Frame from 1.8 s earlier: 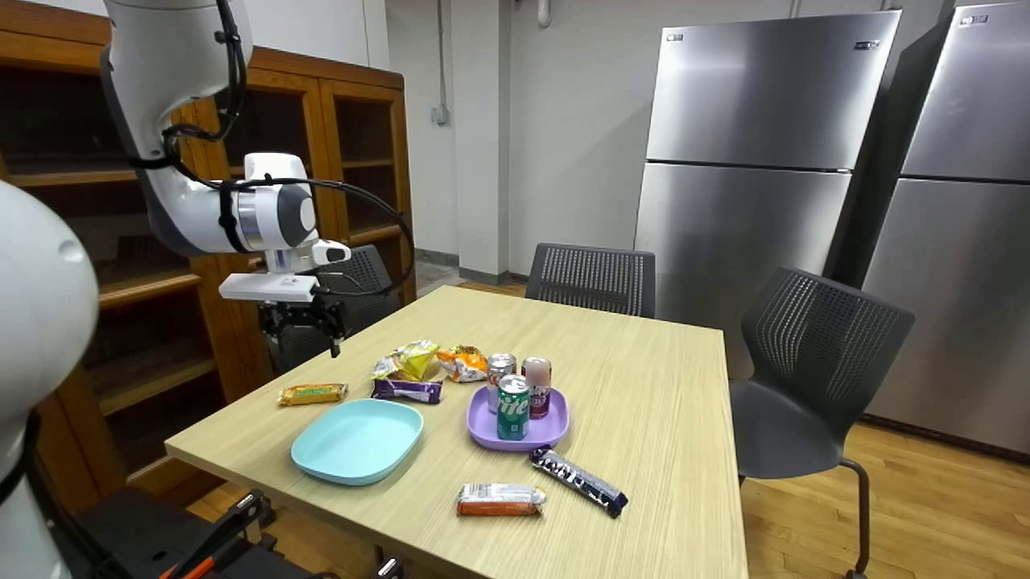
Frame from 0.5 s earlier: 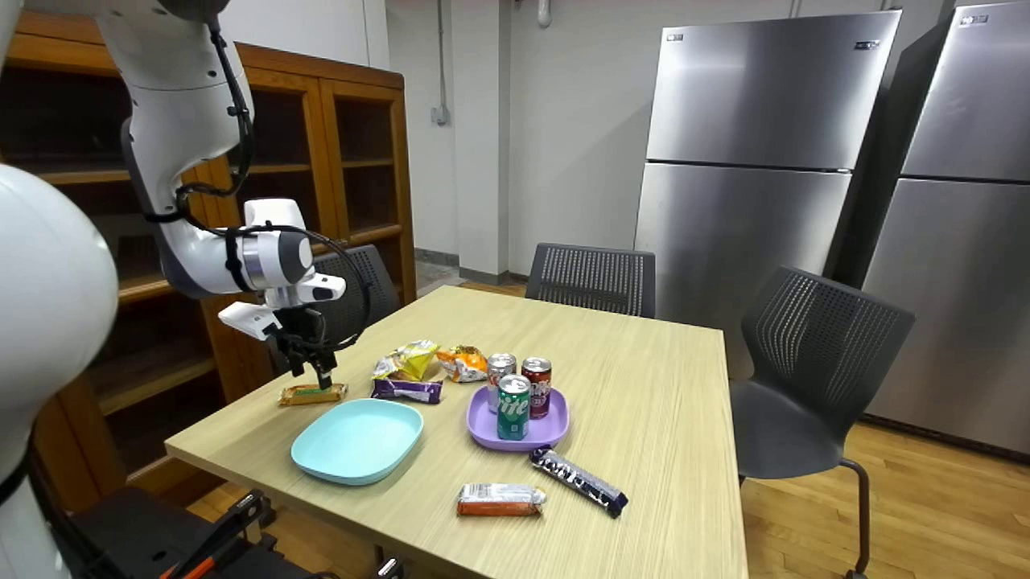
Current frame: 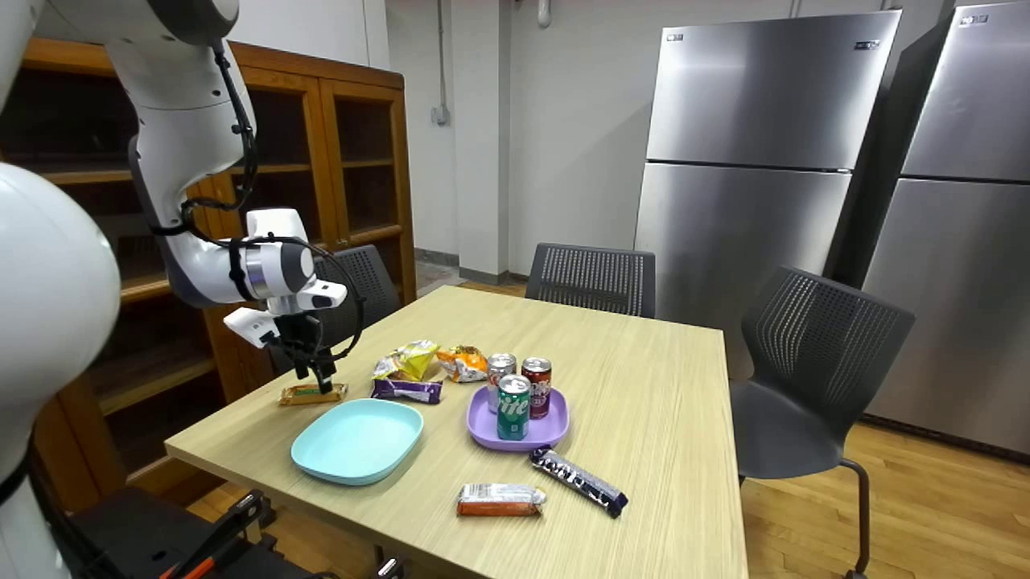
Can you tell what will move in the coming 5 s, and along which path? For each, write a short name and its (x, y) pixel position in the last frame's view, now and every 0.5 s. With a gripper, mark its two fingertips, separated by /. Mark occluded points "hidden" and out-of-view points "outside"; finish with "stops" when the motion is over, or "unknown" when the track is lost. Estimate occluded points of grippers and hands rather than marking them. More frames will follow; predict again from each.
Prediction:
gold-wrapped granola bar: (312, 394) (312, 394) (311, 392) (307, 370) (303, 359) (310, 372) (330, 392) (344, 410) (348, 423) (351, 433) (351, 433)
gripper: (328, 389)/(304, 377) (329, 395)/(305, 382) (326, 397)/(310, 388) (323, 374)/(312, 367) (318, 357)/(307, 350) (324, 371)/(309, 365) (346, 392)/(328, 387) (364, 408)/(346, 403) (364, 420)/(345, 415) (377, 406)/(336, 396) (387, 378)/(343, 368)

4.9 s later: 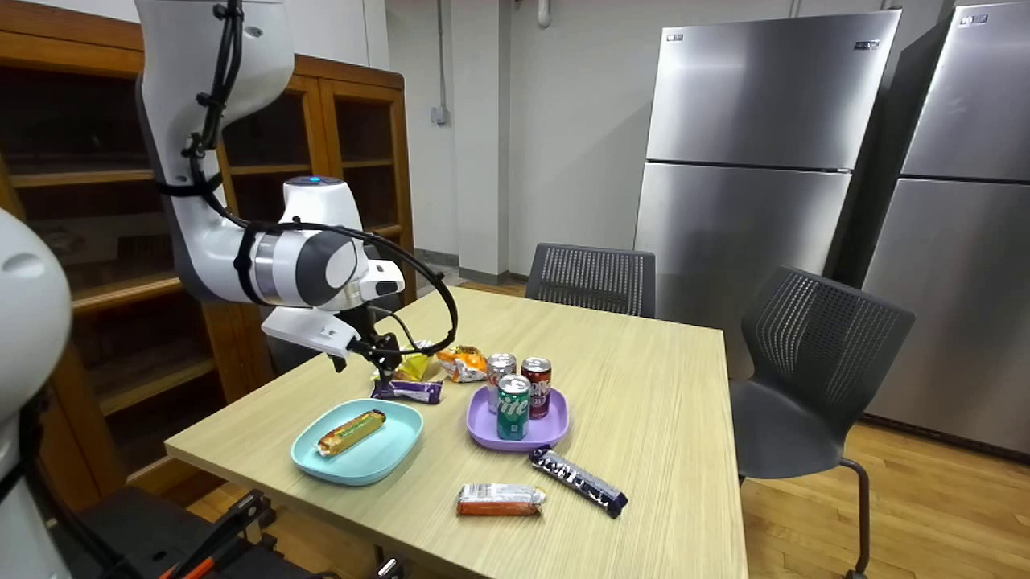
gripper: (386, 379)/(342, 369) (400, 382)/(357, 369) (418, 393)/(376, 376) (419, 398)/(383, 377) (410, 392)/(380, 371) (411, 392)/(387, 369) (415, 392)/(394, 369) (416, 392)/(397, 368) (417, 396)/(398, 372) (415, 394)/(403, 378) (406, 368)/(404, 366)

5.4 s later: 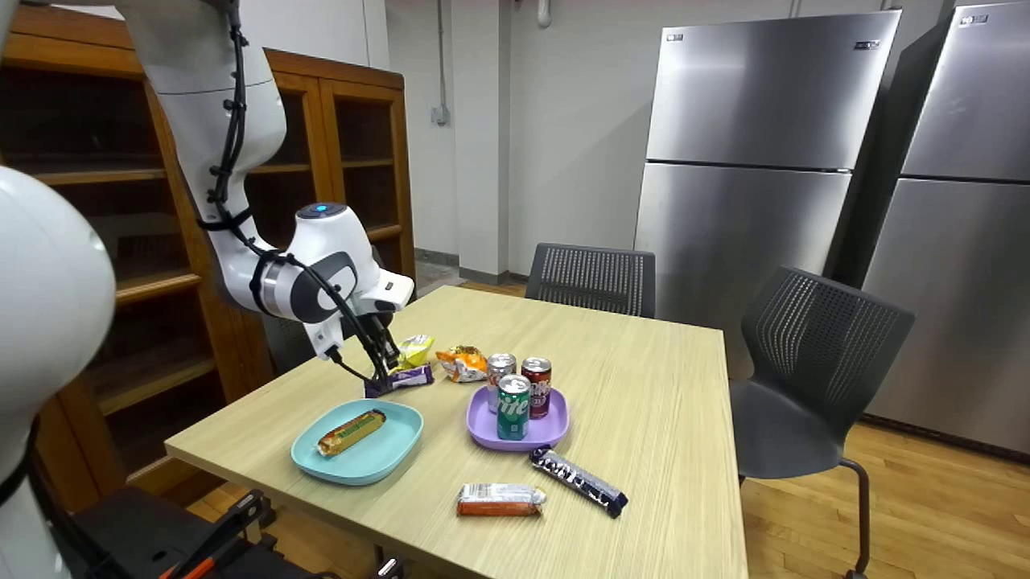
purple-wrapped snack bar: (399, 381) (399, 381) (399, 381) (399, 381) (399, 381) (399, 380) (398, 379) (398, 378) (392, 377) (382, 382) (372, 388)
gripper: (393, 365)/(393, 364) (393, 378)/(383, 365) (396, 383)/(377, 358) (398, 388)/(380, 362) (398, 393)/(380, 368) (395, 392)/(386, 379) (392, 387)/(389, 382) (391, 385)/(388, 380) (384, 376)/(381, 372) (374, 377)/(371, 373) (364, 392)/(360, 388)

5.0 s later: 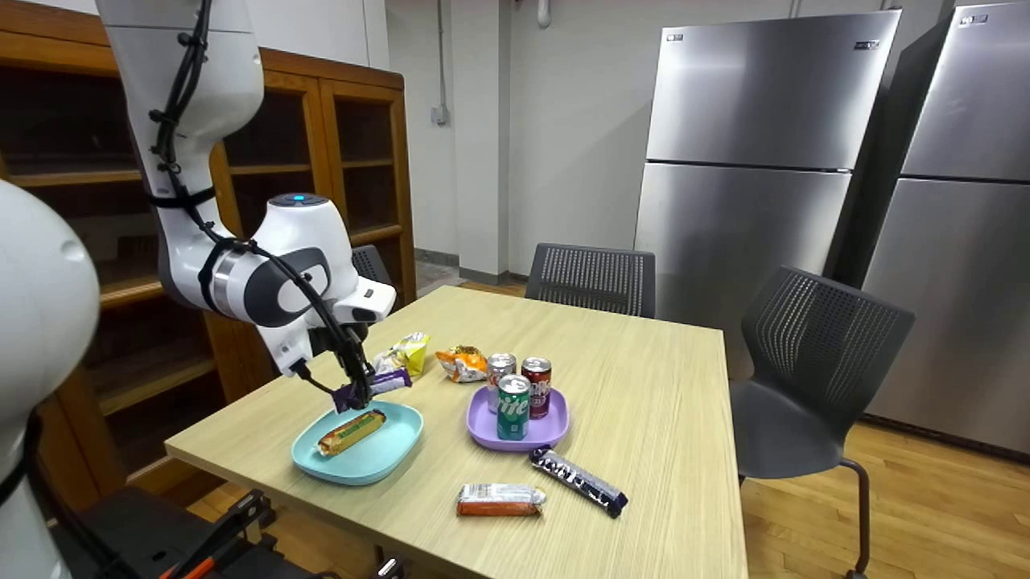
purple-wrapped snack bar: (372, 388) (374, 405) (357, 418) (356, 439) stops
gripper: (364, 392)/(360, 388) (368, 410)/(363, 406) (351, 420)/(346, 417) (350, 432)/(340, 426) (362, 421)/(330, 408) (363, 389)/(313, 384) (367, 387)/(311, 389) (400, 380)/(345, 383) (432, 385)/(377, 389) (462, 391)/(406, 393) (468, 395)/(411, 397)

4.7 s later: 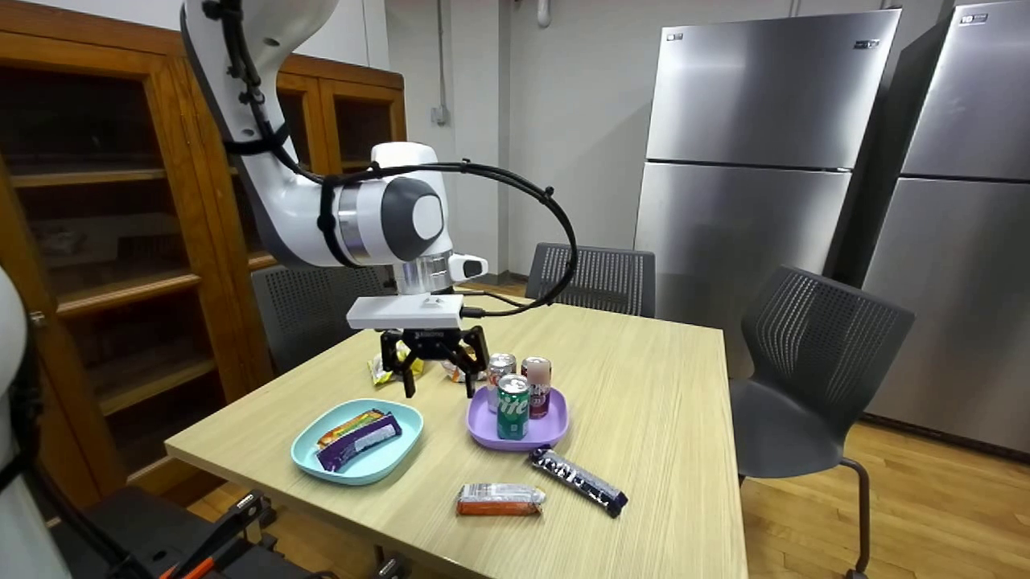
silver and orange snack bar: (500, 500) (500, 500) (500, 500) (500, 500) (500, 500) (500, 500) (500, 500) (500, 500) (500, 500) (492, 493) (484, 486)
gripper: (469, 394)/(413, 396) (468, 395)/(411, 397) (487, 406)/(434, 402) (513, 424)/(465, 412) (517, 449)/(476, 429) (506, 480)/(474, 451) (497, 502)/(473, 466) (493, 513)/(474, 474) (501, 516)/(484, 478) (502, 506)/(494, 488) (497, 502)/(488, 484)

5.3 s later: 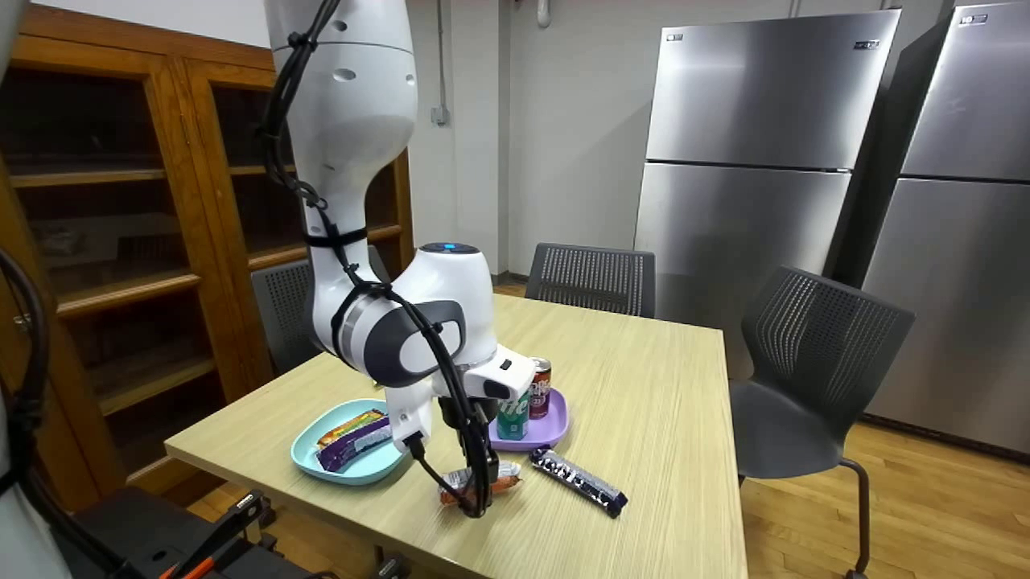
silver and orange snack bar: (480, 482) (455, 461) (428, 441) (412, 437) (395, 433) (383, 435) (380, 446) stops
gripper: (484, 494)/(475, 476) (463, 469)/(453, 453) (436, 448)/(424, 435) (409, 430)/(397, 420) (401, 431)/(389, 422) (391, 438)/(379, 431) (396, 445)/(373, 435) (422, 433)/(389, 421) (454, 429)/(411, 420) (479, 432)/(428, 422) (515, 430)/(461, 413)

